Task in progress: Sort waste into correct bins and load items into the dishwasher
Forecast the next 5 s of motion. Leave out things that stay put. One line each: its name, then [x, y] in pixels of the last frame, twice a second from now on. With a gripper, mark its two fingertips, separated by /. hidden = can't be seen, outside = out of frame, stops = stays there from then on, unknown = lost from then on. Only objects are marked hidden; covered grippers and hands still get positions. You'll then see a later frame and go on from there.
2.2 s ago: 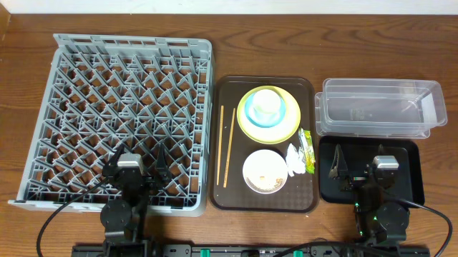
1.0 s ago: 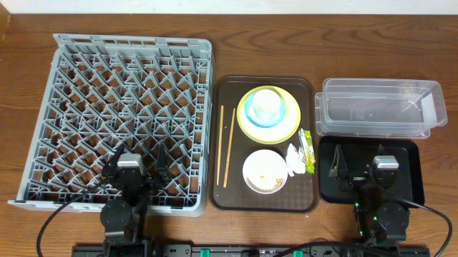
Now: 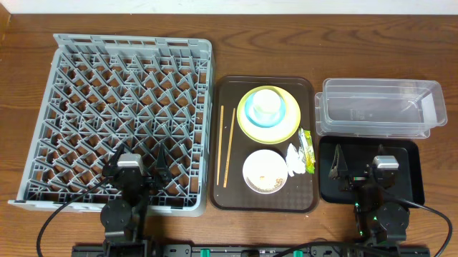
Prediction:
robot's left gripper: [124, 146]/[161, 145] [124, 146]/[161, 145] [124, 146]/[161, 145] [124, 146]/[161, 145] [124, 146]/[161, 145] [124, 146]/[161, 145] [126, 145]/[163, 145] [124, 142]/[164, 145] [136, 133]/[172, 129] [176, 142]/[180, 141] [183, 154]/[195, 150]

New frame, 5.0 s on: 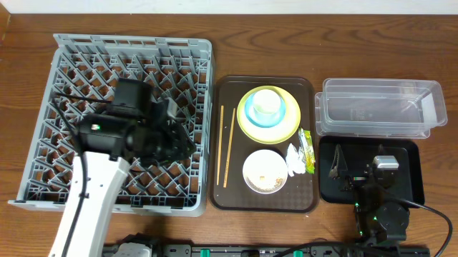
robot's left gripper: [183, 154]/[195, 150] [232, 163]/[244, 164] [258, 179]/[267, 181] [267, 175]/[278, 178] [275, 177]/[288, 181] [227, 145]/[240, 146] [212, 144]/[230, 145] [224, 136]/[231, 137] [228, 138]/[235, 139] [228, 145]/[235, 146] [232, 145]/[233, 145]

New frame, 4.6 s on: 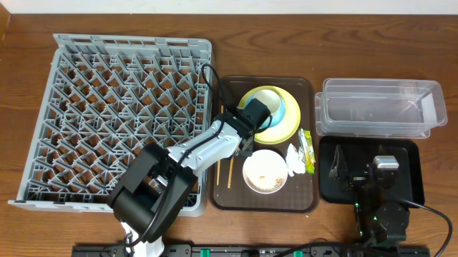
wooden chopstick: [233, 148] [232, 148] [228, 138] [198, 125] [191, 126] [191, 132] [191, 140] [191, 144] stops
robot's left gripper: [229, 145]/[235, 146] [231, 145]/[233, 145] [225, 133]/[227, 134] [198, 119]/[200, 119] [189, 120]/[190, 120] [192, 126]/[194, 126] [189, 125]/[198, 126] [196, 127]/[205, 128] [222, 142]/[225, 142] [219, 145]/[227, 147] [220, 147]/[227, 149]

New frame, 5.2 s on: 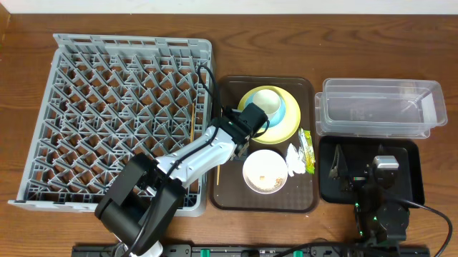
robot's left gripper: [221, 146]/[228, 148] [221, 144]/[226, 145] [220, 141]/[221, 142] [221, 141]/[223, 141] [219, 145]/[220, 145] [219, 143]/[220, 143] [216, 140]/[217, 140] [217, 143]/[218, 144] stops

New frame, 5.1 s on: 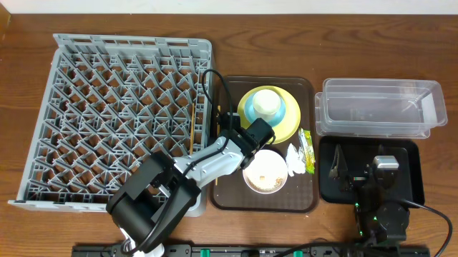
wooden chopstick: [218, 146] [226, 145] [231, 145] [231, 145] [230, 145] [225, 136] [208, 124] [191, 127] [195, 133] [200, 136] [200, 136]
robot's left gripper: [216, 145]/[218, 145] [225, 143]/[227, 144] [224, 140]/[233, 140] [220, 138]/[233, 139] [226, 139]/[231, 139] [225, 129]/[226, 130] [203, 117]/[204, 118] [189, 121]/[191, 121] [187, 125]/[198, 126] [194, 128]/[208, 129] [235, 162]/[247, 164]

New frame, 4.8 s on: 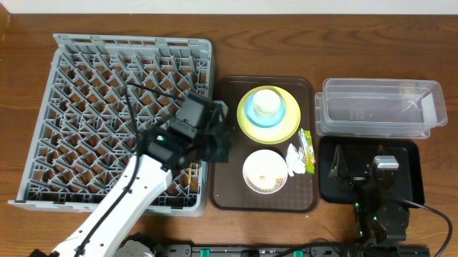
robot's left gripper: [220, 146]/[232, 147] [253, 176]/[265, 179] [251, 168]/[263, 172] [245, 161]/[254, 164] [242, 155]/[252, 158] [222, 145]/[243, 148] [157, 138]/[190, 131] stops
robot's right gripper: [339, 145]/[377, 146] [339, 145]/[377, 146] [339, 145]/[377, 146] [339, 145]/[377, 146] [339, 145]/[377, 146] [339, 145]/[377, 146] [335, 145]/[373, 144] [330, 154]/[368, 147] [325, 137]/[347, 135] [273, 169]/[302, 158] [266, 174]/[276, 168]

